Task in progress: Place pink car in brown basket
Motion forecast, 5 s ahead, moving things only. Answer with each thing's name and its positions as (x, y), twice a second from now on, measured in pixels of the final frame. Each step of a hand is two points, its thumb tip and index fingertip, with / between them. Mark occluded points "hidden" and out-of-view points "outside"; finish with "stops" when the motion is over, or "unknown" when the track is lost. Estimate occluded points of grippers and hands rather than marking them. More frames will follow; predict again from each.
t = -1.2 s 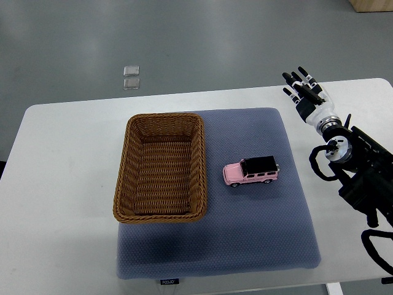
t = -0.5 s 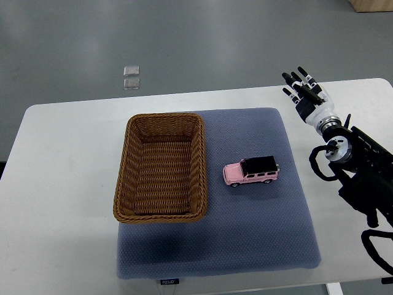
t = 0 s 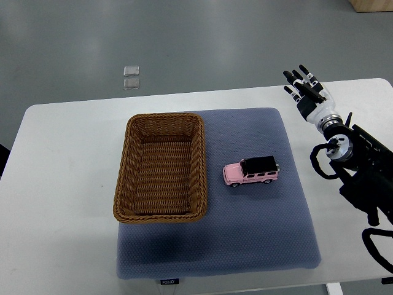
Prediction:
pink toy car with black roof: (251, 171) (251, 171) (251, 171) (251, 171) (251, 171) (251, 171) (251, 171) (249, 171) (248, 169) (245, 129) (203, 129)
black and white robot hand: (286, 73)/(301, 66) (295, 36)/(317, 21) (270, 77)/(260, 37) (267, 120)/(242, 85) (271, 162)/(234, 141) (266, 176)/(236, 151) (270, 175)/(247, 148) (266, 177)/(251, 155) (265, 175)/(251, 154) (264, 135)/(249, 113) (221, 128)/(204, 109)

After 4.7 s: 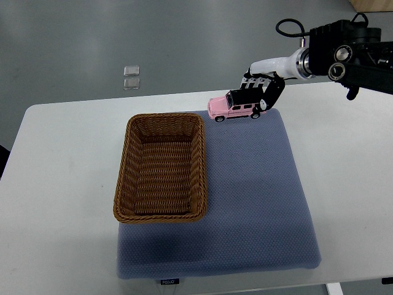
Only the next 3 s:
pink toy car with black roof: (237, 105) (181, 144) (165, 179) (161, 188) stops
black and white robot hand: (257, 110)/(241, 88) (196, 141)/(180, 124) (179, 173)/(163, 157) (181, 175)/(152, 149) (191, 139)/(169, 104) (220, 95)/(214, 64) (253, 60)/(262, 41)

